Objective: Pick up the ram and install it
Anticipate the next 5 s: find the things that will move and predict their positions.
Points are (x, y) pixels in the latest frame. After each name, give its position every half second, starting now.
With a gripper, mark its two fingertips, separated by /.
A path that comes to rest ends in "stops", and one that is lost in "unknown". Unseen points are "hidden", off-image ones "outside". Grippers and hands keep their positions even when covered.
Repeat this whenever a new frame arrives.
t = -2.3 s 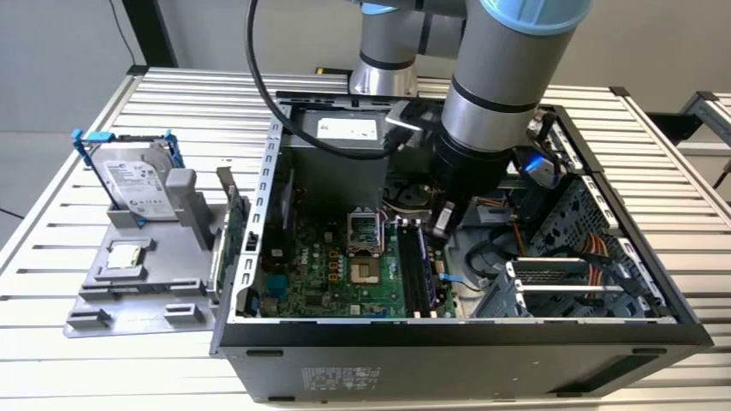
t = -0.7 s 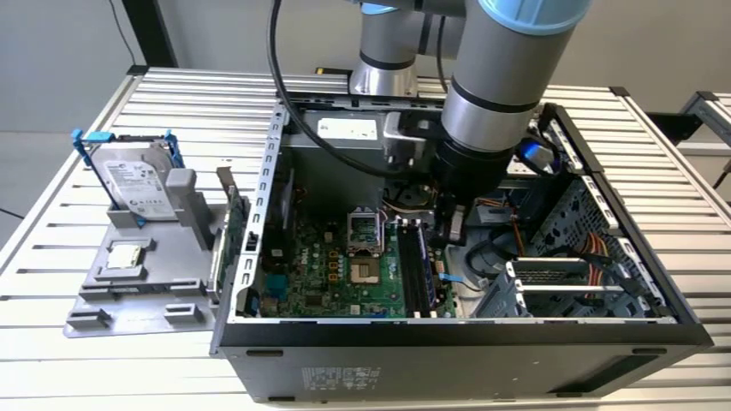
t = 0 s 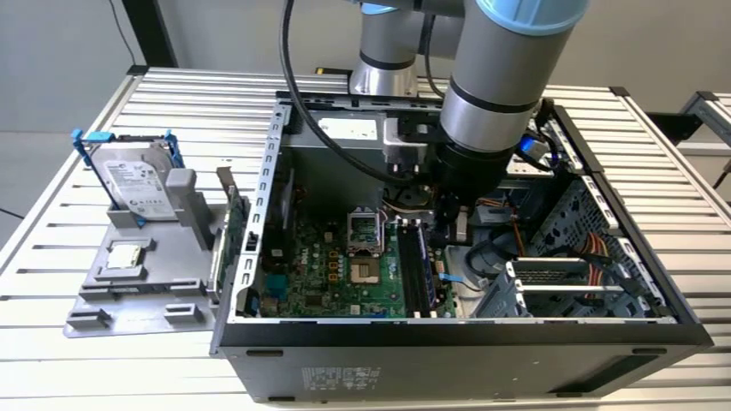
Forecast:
gripper: (437, 244)/(437, 244) (434, 244)/(434, 244) (434, 244)/(434, 244) (434, 247)/(434, 247) (435, 252)/(435, 252) (434, 256)/(434, 256) (432, 260)/(432, 260) (431, 263)/(431, 263) (429, 267)/(429, 267) (430, 263)/(430, 263) (433, 256)/(433, 256)

